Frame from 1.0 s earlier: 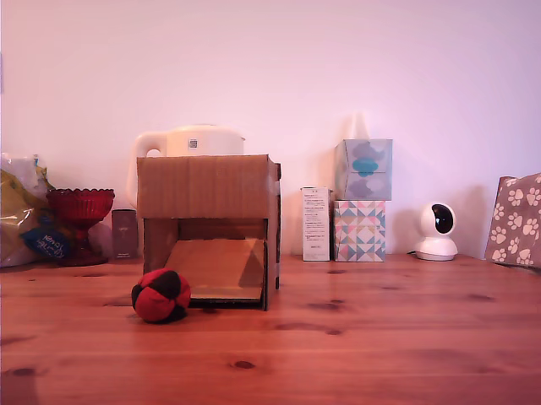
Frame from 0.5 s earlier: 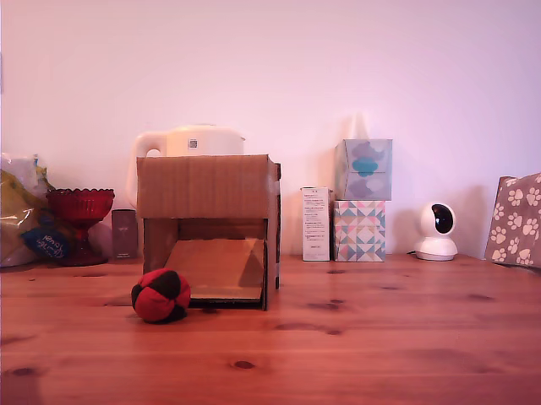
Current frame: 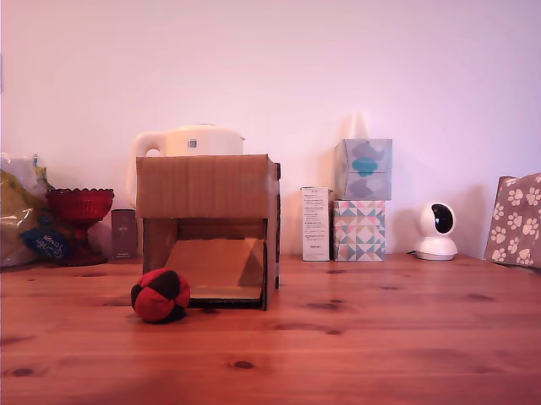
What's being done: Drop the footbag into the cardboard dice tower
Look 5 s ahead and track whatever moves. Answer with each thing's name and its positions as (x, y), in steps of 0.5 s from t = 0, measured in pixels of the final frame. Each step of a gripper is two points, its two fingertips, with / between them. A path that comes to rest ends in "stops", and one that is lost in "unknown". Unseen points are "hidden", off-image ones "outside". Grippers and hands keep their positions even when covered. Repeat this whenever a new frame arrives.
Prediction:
red and black footbag: (161, 296) (161, 296) (161, 296) (161, 296) (161, 296) (161, 296) (161, 295) (140, 239) (132, 117) (173, 84) (207, 125)
gripper: outside (0, 93)/(0, 92) (107, 185)/(107, 185) (109, 226)/(131, 219) (120, 261)/(172, 258) (144, 293)/(195, 295) (162, 300)/(174, 300) (143, 245)/(151, 243) (135, 113)/(144, 110) (175, 75)/(183, 71) (217, 125)/(224, 123)

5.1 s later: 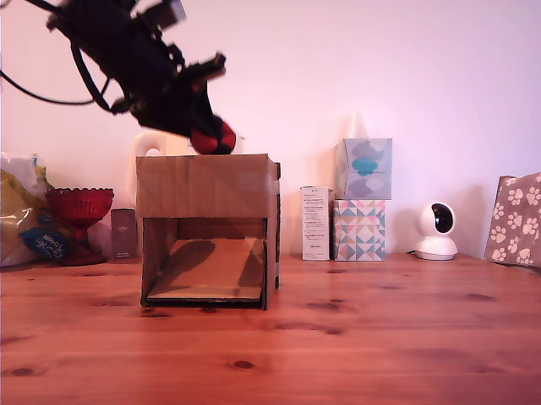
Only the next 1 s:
red and black footbag: (213, 137) (193, 212) (173, 287)
gripper: (217, 139)/(224, 137) (204, 132)/(238, 121) (193, 116)/(197, 114)

